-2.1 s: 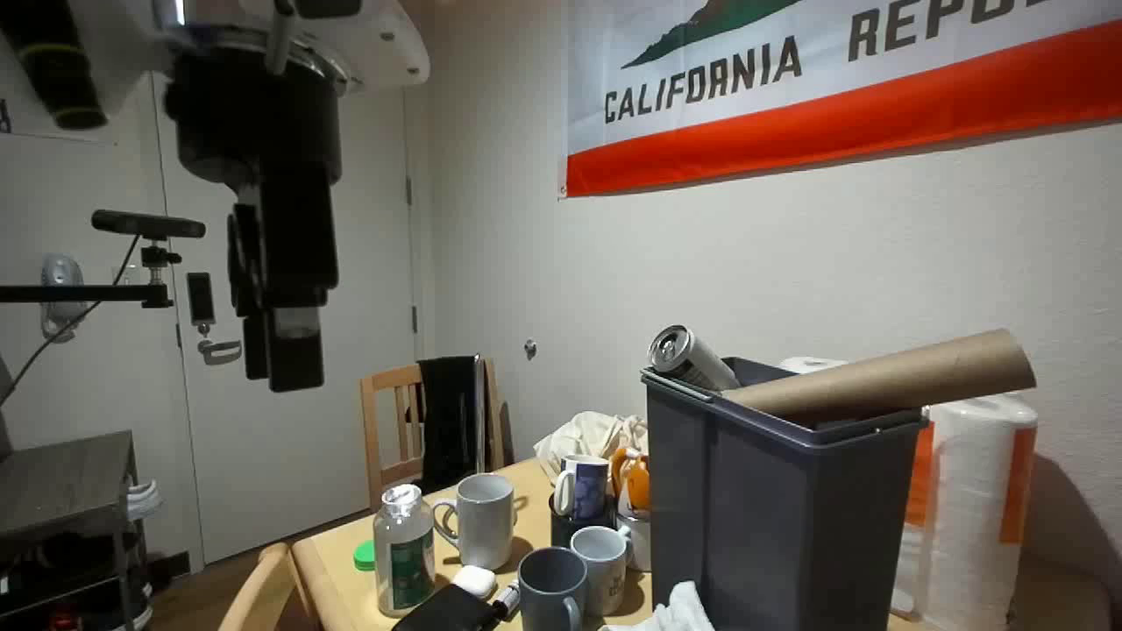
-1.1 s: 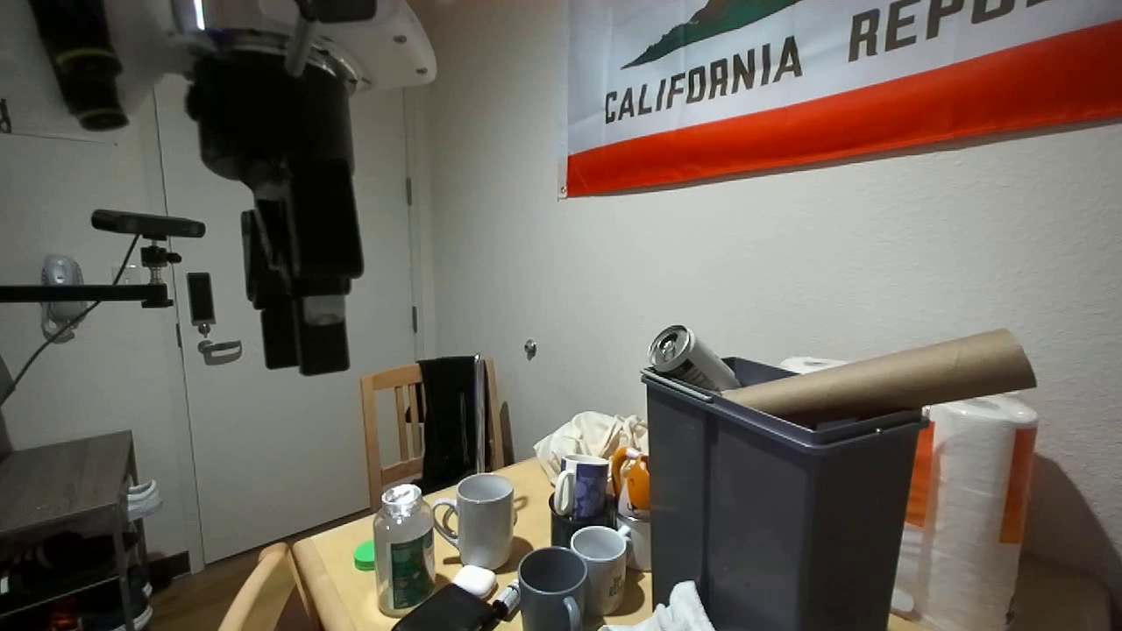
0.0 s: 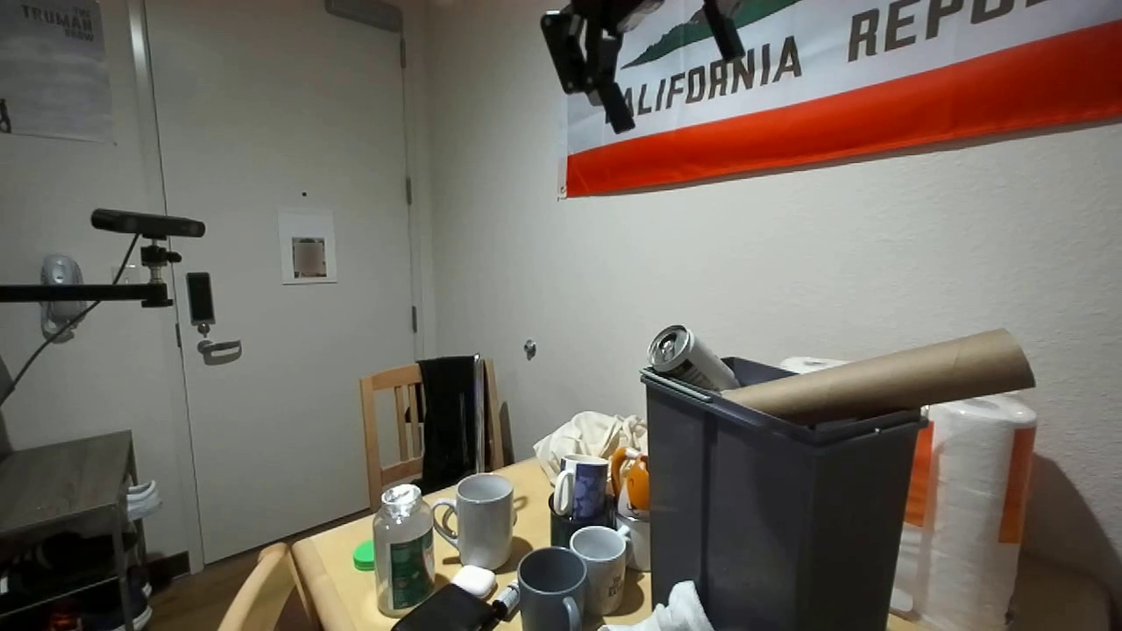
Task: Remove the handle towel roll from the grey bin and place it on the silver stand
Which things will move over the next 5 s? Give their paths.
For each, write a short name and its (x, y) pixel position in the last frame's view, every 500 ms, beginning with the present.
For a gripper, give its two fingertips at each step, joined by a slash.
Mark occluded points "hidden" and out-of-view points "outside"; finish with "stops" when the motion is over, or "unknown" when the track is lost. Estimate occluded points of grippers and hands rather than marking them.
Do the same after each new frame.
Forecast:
gripper: (731, 66)/(630, 131) (750, 68)/(647, 132) (762, 103)/(658, 158) (880, 209)/(763, 234) (946, 254)/(824, 261) (964, 304)/(838, 297) (982, 333)/(854, 317) (945, 361)/(832, 335) (927, 352)/(820, 323) (948, 308)/(835, 286) (1003, 316)/(879, 295)

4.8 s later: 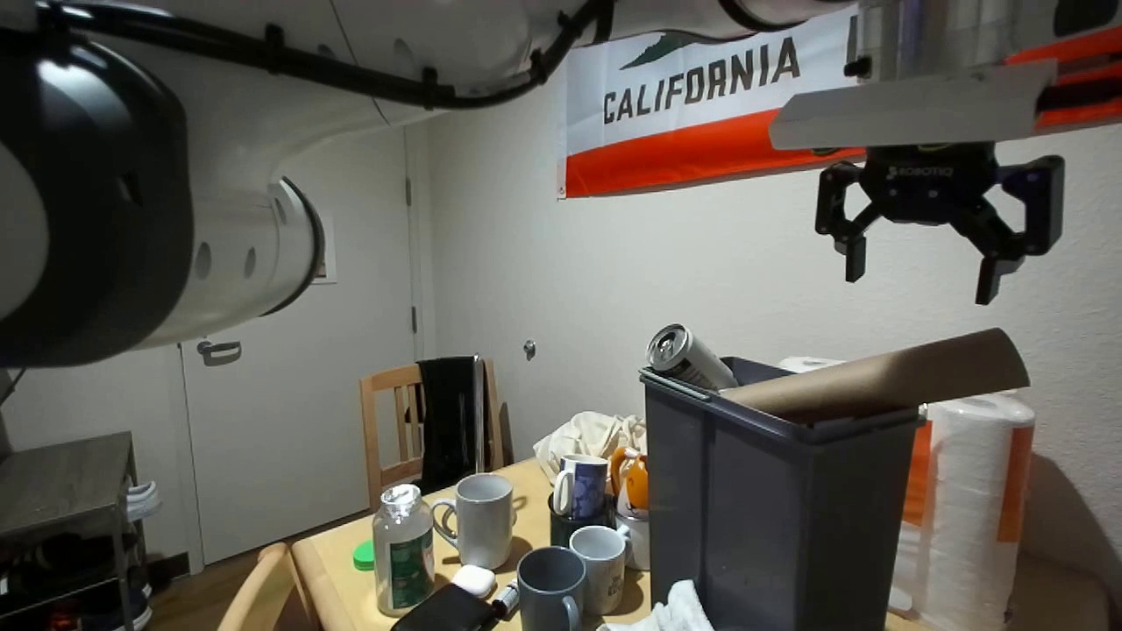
brown cardboard towel roll: (863, 386) (863, 386) (863, 386) (855, 386) (847, 387) stops
gripper: (979, 301)/(858, 281) (1031, 339)/(902, 316) (1049, 349)/(916, 324) (1031, 362)/(901, 334) (999, 377)/(877, 342) (981, 354)/(861, 322) (971, 311)/(849, 285) (982, 329)/(857, 299) (978, 357)/(862, 322) (988, 356)/(870, 321) (1011, 357)/(890, 324)

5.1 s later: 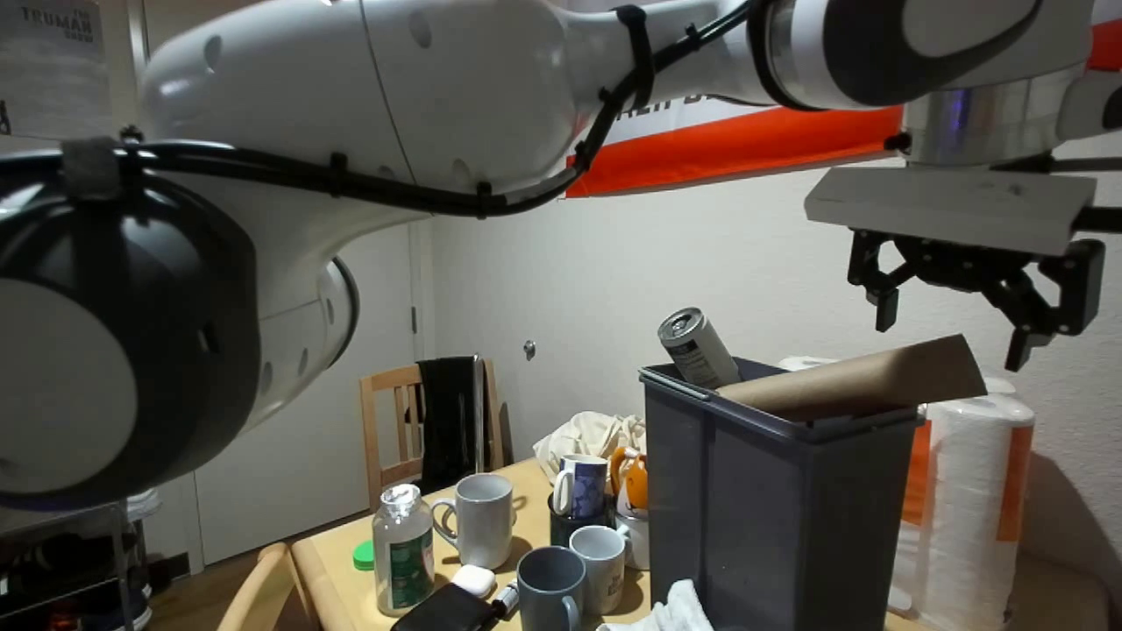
brown cardboard towel roll: (838, 389) (838, 389) (838, 389) (834, 363) (830, 337) (823, 307) (782, 236) (762, 174) (725, 124) (664, 104) (590, 171)
gripper: (1010, 365)/(889, 330) (999, 380)/(882, 342) (959, 386)/(894, 363) (923, 360)/(901, 352) (905, 307)/(901, 306) (887, 256)/(882, 256) (835, 164)/(830, 165) (813, 90)/(809, 92) (772, 38)/(768, 41) (686, 40)/(684, 42) (610, 115)/(608, 116)

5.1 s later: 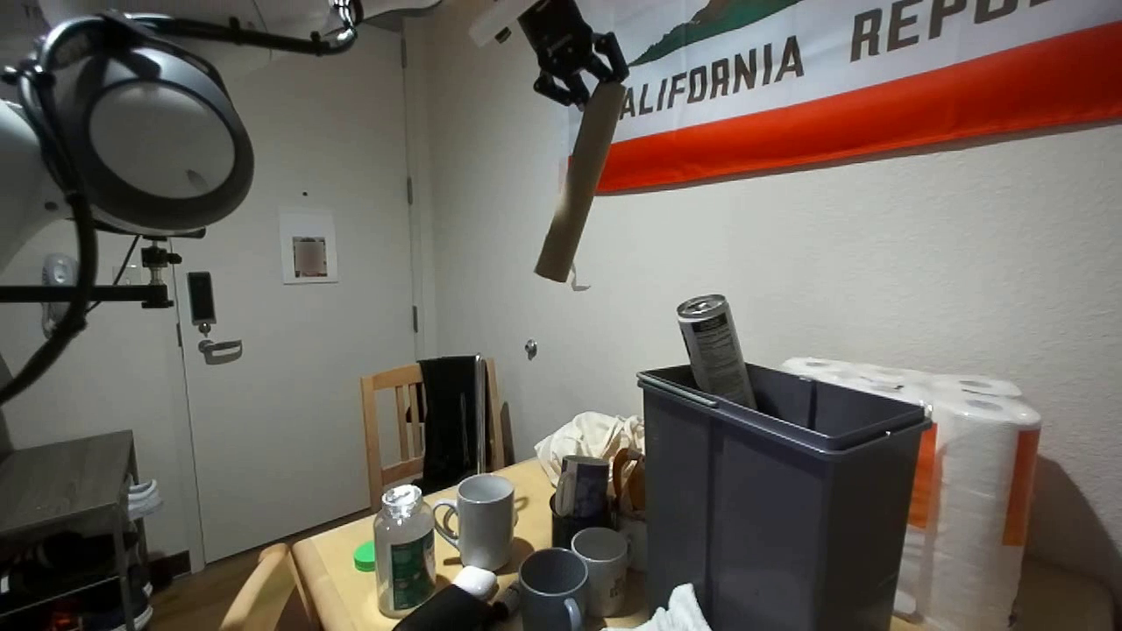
brown cardboard towel roll: (580, 182) (535, 221) (512, 237) (514, 253) (529, 269) (527, 275) (499, 275) (487, 275) (484, 271) (479, 265) (496, 263)
gripper: (603, 125)/(601, 126) (565, 170)/(563, 171) (537, 187)/(535, 188) (542, 206)/(541, 206) (552, 228)/(550, 229) (559, 234)/(557, 234) (534, 239)/(532, 240) (525, 231)/(523, 231) (521, 231)/(519, 231) (509, 221)/(507, 222) (521, 217)/(519, 218)

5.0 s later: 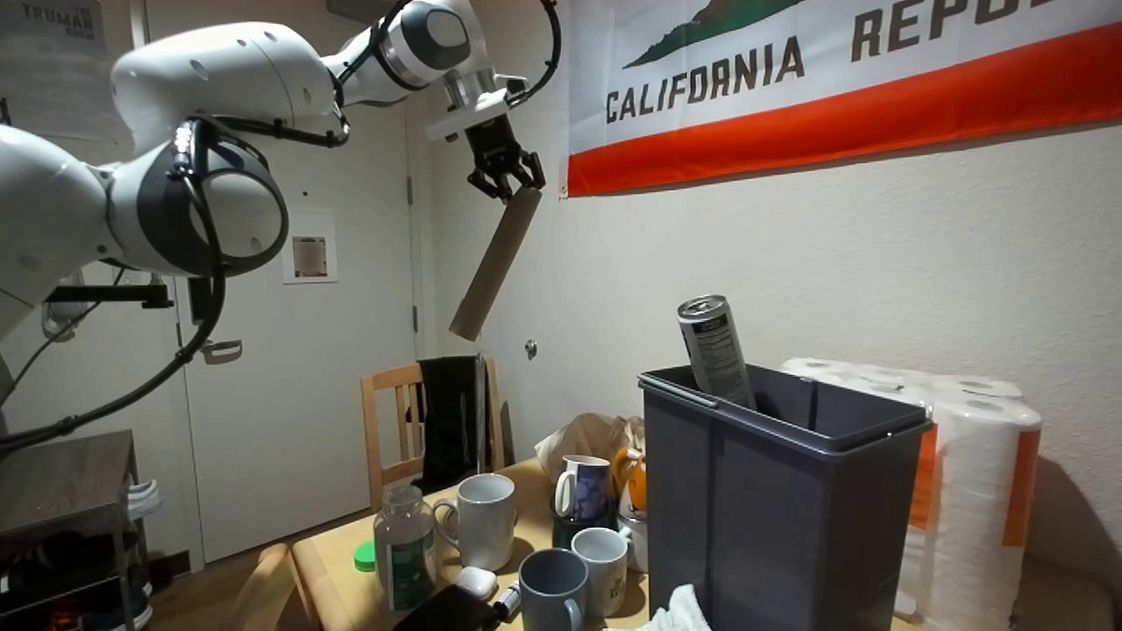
brown cardboard towel roll: (496, 263) (501, 271) (504, 278) stops
gripper: (521, 217)/(519, 218) (526, 225)/(524, 226) (527, 233)/(525, 234) (526, 234)/(524, 235) (525, 234)/(523, 235) (526, 235)/(524, 235) (529, 233)/(528, 234) (527, 237)/(525, 238) stops

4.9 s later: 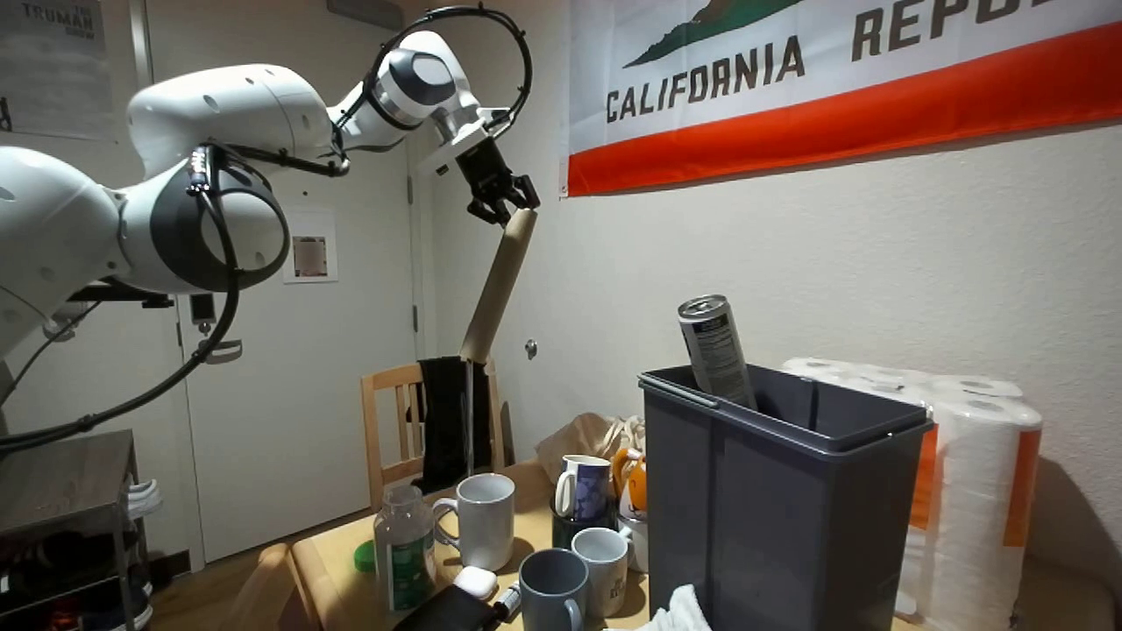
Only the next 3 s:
brown cardboard towel roll: (500, 286) (501, 287) (503, 287) (501, 284) (493, 286) (474, 397) (470, 435)
gripper: (521, 239)/(520, 240) (525, 239)/(510, 246) (531, 230)/(495, 248) (528, 226)/(490, 244) (523, 229)/(484, 246) (514, 227)/(475, 243) (500, 226)/(461, 241)

